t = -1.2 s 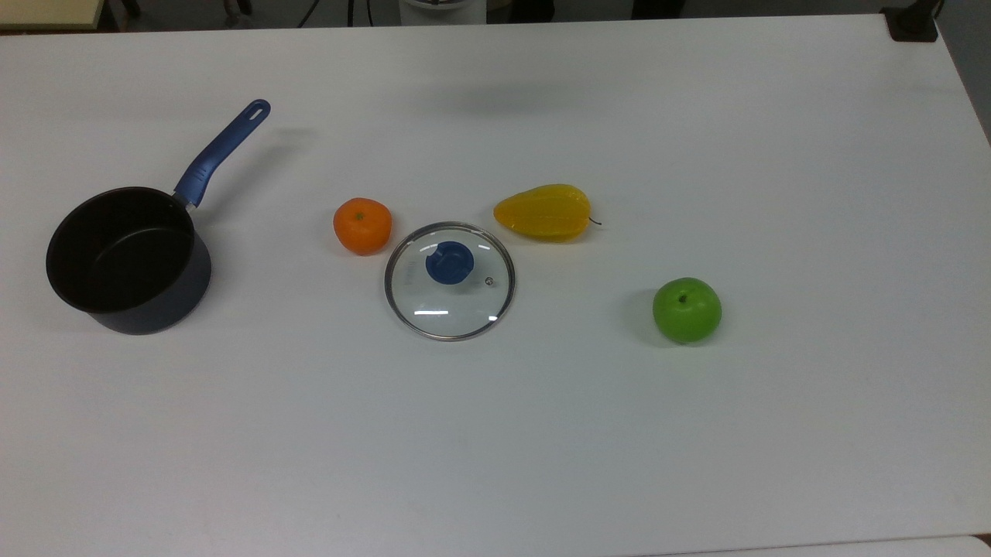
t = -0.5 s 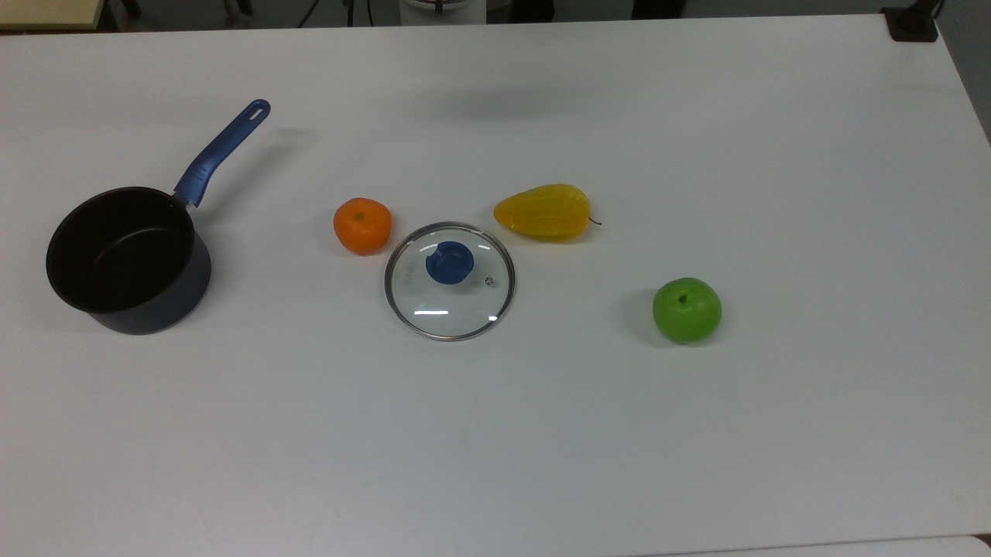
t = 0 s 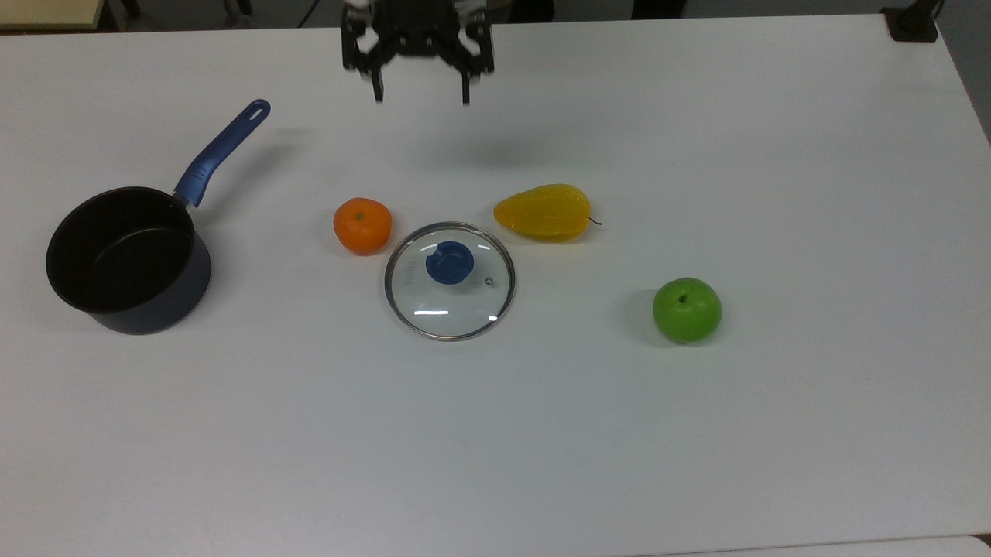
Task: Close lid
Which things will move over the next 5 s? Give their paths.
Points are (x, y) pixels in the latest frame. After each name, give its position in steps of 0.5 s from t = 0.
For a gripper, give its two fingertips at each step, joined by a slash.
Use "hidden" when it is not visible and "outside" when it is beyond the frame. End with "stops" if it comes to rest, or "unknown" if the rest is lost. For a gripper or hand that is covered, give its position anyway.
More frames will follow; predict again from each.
glass lid with blue knob: (449, 280) (449, 280) (449, 280) (449, 280) (451, 282) (438, 282) (310, 262) (181, 248) (109, 244) (118, 252) (123, 247)
gripper: (383, 94)/(462, 96) (411, 199)/(483, 199) (419, 251)/(487, 250) (424, 260)/(484, 259) (431, 264)/(477, 263) (421, 260)/(470, 263) (283, 234)/(336, 246) (126, 205)/(177, 224) (77, 210)/(121, 232) (90, 223)/(134, 243) (96, 213)/(141, 231)

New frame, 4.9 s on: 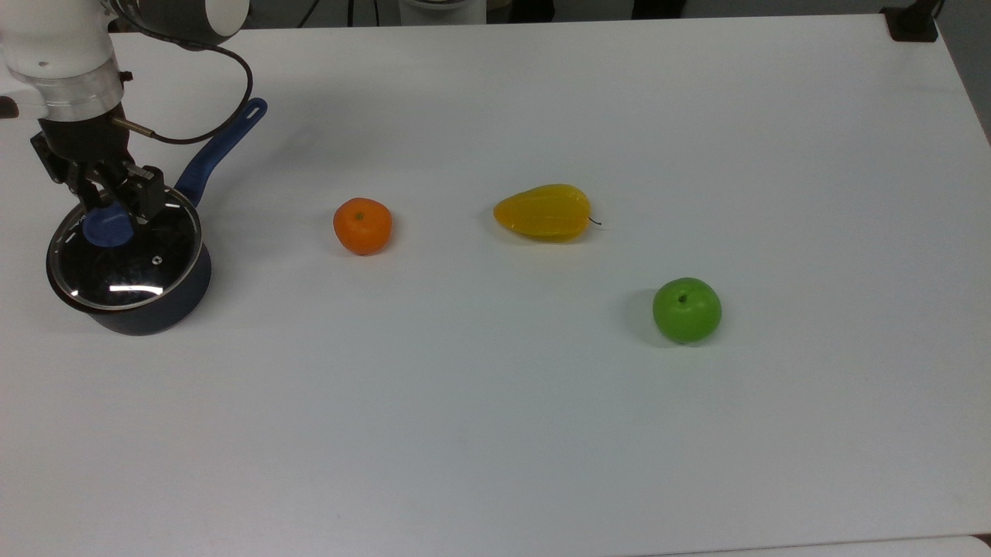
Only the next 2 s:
gripper: (97, 214)/(142, 233) (91, 211)/(135, 230) (90, 217)/(134, 236) (94, 220)/(137, 239) (95, 217)/(162, 243)

